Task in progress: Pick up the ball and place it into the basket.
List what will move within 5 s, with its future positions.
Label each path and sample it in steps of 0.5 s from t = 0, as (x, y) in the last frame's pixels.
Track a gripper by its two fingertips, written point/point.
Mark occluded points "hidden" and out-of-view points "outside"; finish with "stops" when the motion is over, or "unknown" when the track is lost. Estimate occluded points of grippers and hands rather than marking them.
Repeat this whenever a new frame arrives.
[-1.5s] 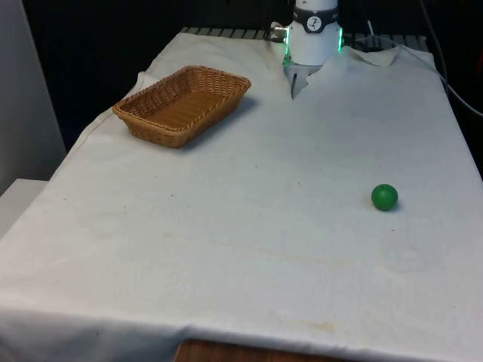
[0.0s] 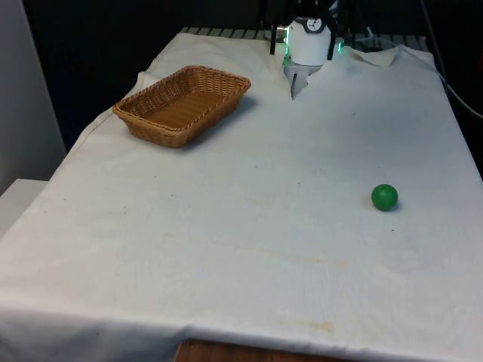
green ball: (384, 198) (384, 198) (384, 198) (384, 198) (384, 198) (384, 198) (384, 198) (385, 198) (385, 198) (383, 186) (375, 153)
robot gripper: (272, 53)/(330, 59) (292, 78)/(350, 83) (312, 103)/(371, 108) (330, 128)/(389, 132) (344, 154)/(402, 158) (357, 180)/(415, 183) (364, 195)/(421, 197) (366, 201)/(410, 203) (369, 207)/(398, 209) (366, 195)/(397, 197) (359, 163)/(390, 164)

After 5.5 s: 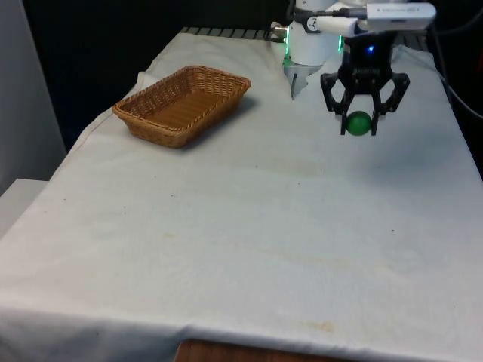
green ball: (358, 124) (345, 97) (329, 73) (305, 55) (282, 38) (260, 26) (247, 42) (233, 57) (214, 62) (195, 66) (187, 73)
robot gripper: (343, 134)/(374, 134) (329, 106)/(359, 106) (313, 83)/(343, 84) (289, 65)/(319, 66) (266, 46)/(295, 49) (244, 35)/(273, 38) (232, 50)/(259, 53) (219, 65)/(245, 68) (201, 69)/(226, 72) (182, 74)/(207, 76) (175, 80)/(199, 83)

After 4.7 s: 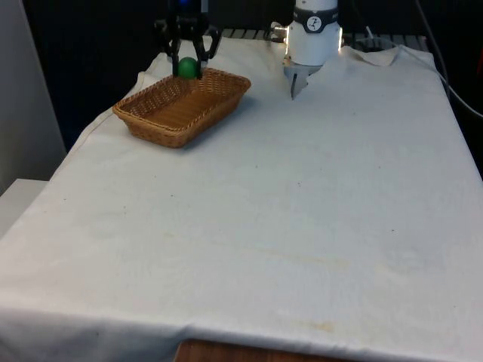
green ball: (187, 68) (188, 76) (189, 81) (190, 83) (192, 87) (193, 102) (207, 105) stops
robot gripper: (175, 75)/(199, 78) (176, 83)/(199, 86) (177, 87)/(199, 91) (178, 88)/(200, 93) (178, 88)/(202, 93) (171, 84)/(205, 93) (169, 83)/(207, 92) (172, 80)/(213, 87) (176, 76)/(219, 81) (180, 72)/(226, 75) (190, 73)/(238, 76)

